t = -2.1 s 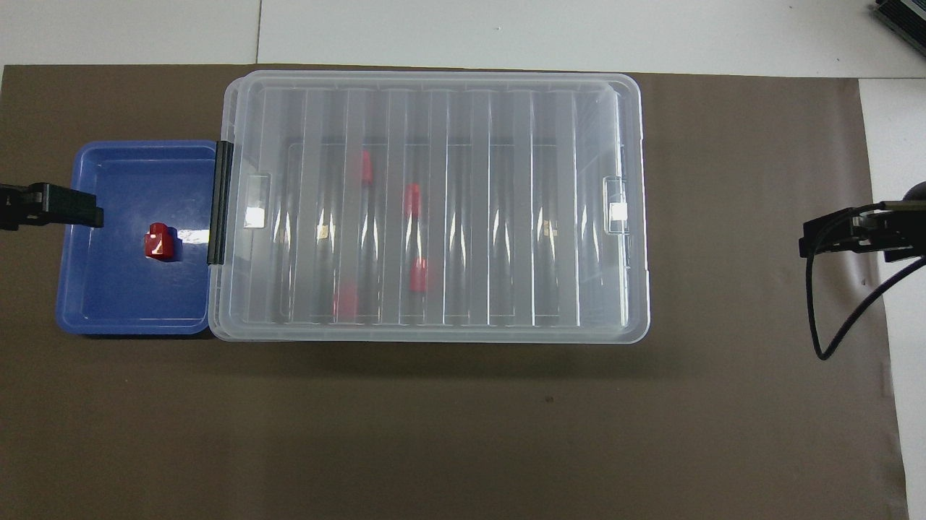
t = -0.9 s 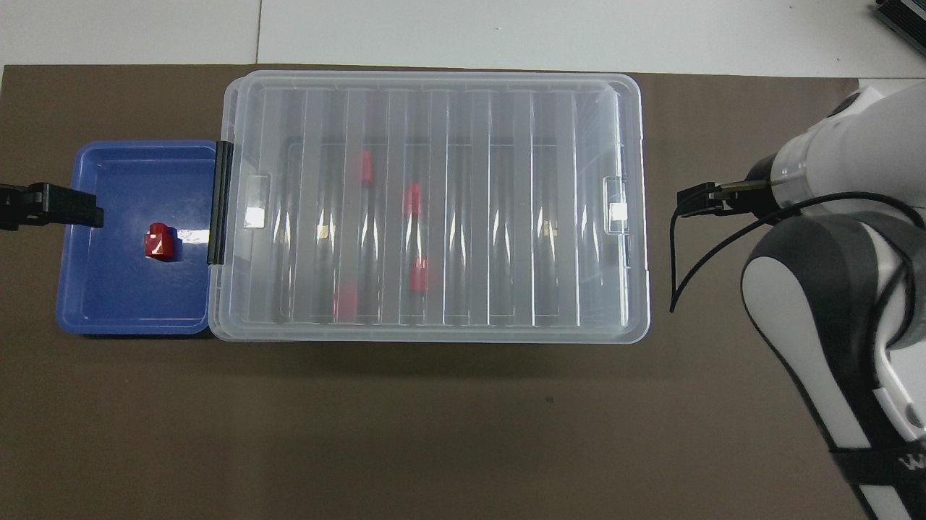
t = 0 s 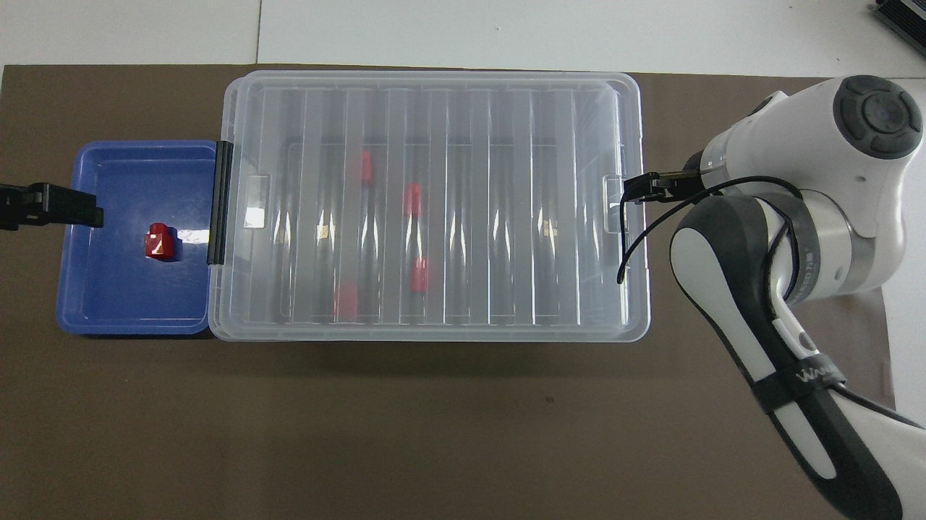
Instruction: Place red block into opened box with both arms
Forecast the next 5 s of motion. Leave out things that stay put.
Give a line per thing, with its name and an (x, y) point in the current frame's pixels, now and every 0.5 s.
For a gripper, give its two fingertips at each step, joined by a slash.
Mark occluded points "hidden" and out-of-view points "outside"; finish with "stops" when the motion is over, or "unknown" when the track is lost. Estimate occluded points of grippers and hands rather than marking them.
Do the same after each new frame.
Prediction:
clear plastic lid: (431, 207) (431, 207) (438, 206) (465, 205) (487, 205) (505, 205) (522, 206) (535, 207) (546, 208) (556, 208) (568, 208)
robot's left gripper: (92, 216)/(12, 220) (92, 216)/(12, 220) (92, 216)/(12, 220) (92, 216)/(12, 220) (92, 216)/(12, 220) (92, 216)/(12, 220) (81, 214)/outside (81, 218)/(6, 226) (84, 218)/(14, 229) (125, 225)/(64, 234) (148, 231)/(92, 240)
robot's right gripper: (695, 196)/(637, 197) (675, 191)/(617, 194) (696, 190)/(638, 191) (719, 187)/(660, 187) (743, 188)/(683, 185) (761, 190)/(701, 187) (774, 193)/(713, 189) (789, 195)/(726, 193) (802, 195)/(738, 194) (814, 197)/(748, 196) (825, 203)/(758, 202)

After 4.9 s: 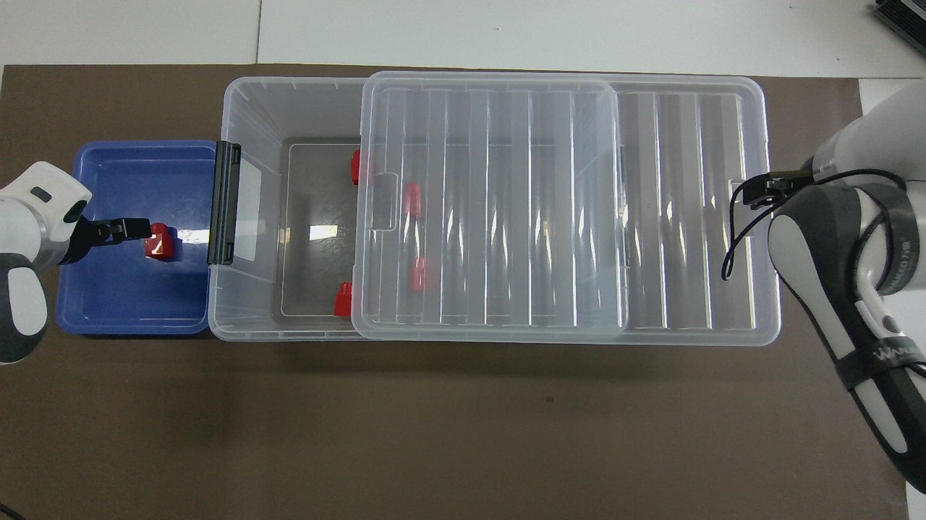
clear plastic lid: (566, 208) (578, 208) (588, 208) stops
red block: (159, 241) (159, 241) (161, 242) (164, 242) (165, 238) (138, 222) (176, 200) (227, 192) (280, 211) (317, 227) (328, 227)
robot's left gripper: (142, 228)/(85, 238) (174, 238)/(121, 245) (190, 243)/(139, 250) (179, 245)/(158, 248) (175, 244)/(156, 246) (128, 226)/(106, 230) (173, 200)/(151, 211) (265, 187)/(248, 201) (296, 214)/(279, 226) (324, 227)/(307, 237) (336, 226)/(320, 235)
robot's right gripper: (823, 202)/(757, 202) (838, 205)/(770, 203) (848, 207)/(780, 203) (848, 205)/(778, 202) (852, 215)/(777, 206) (881, 245)/(802, 231) (870, 253)/(793, 240) (870, 255)/(793, 244) (870, 245)/(793, 240) stops

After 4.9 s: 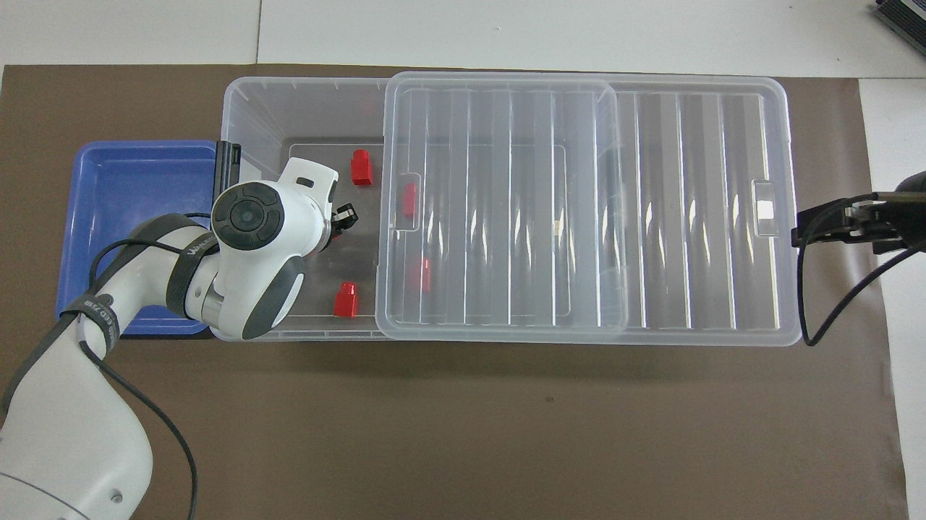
clear plastic lid: (589, 208) (589, 208) (589, 208) (589, 208) (589, 208) (588, 208) (556, 207) (518, 207) (482, 207) (456, 207) (450, 207)
robot's left gripper: (335, 226)/(319, 235) (339, 227)/(322, 235) (342, 214)/(298, 239) (321, 204)/(276, 239) (264, 180)/(212, 221) (142, 184)/(69, 218) (129, 210)/(49, 228) (138, 226)/(58, 241) (137, 227)/(57, 241) (135, 226)/(55, 241) (120, 225)/(36, 241)
robot's right gripper: (874, 244)/(797, 238) (872, 245)/(798, 238) (838, 243)/(819, 242) (869, 225)/(869, 225) (850, 200)/(849, 200) (806, 188)/(805, 189) (762, 185)/(761, 185) (723, 183)/(723, 183) (686, 187)/(685, 187) (659, 192)/(658, 192) (656, 193)/(655, 193)

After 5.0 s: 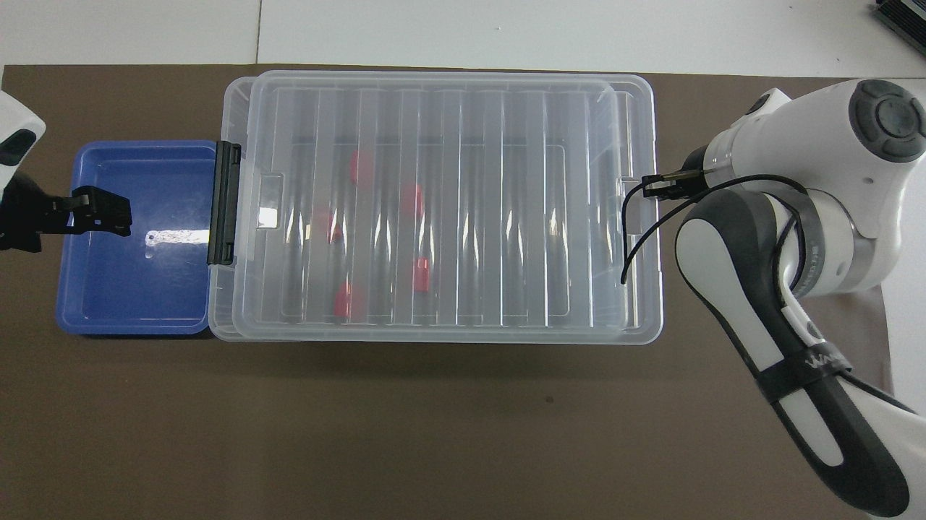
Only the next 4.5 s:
clear plastic lid: (450, 207) (442, 207) (432, 207) stops
robot's left gripper: (120, 225)/(36, 241) (99, 230)/(12, 248) (99, 229)/(12, 248) (101, 224)/(15, 242) (115, 225)/(38, 248) (137, 228)/(65, 252) (137, 230)/(63, 251) stops
robot's right gripper: (656, 193)/(655, 193) (648, 197)/(648, 197) (645, 201)/(645, 201) (694, 202)/(668, 204) (794, 215)/(727, 218) (868, 261)/(789, 255) stops

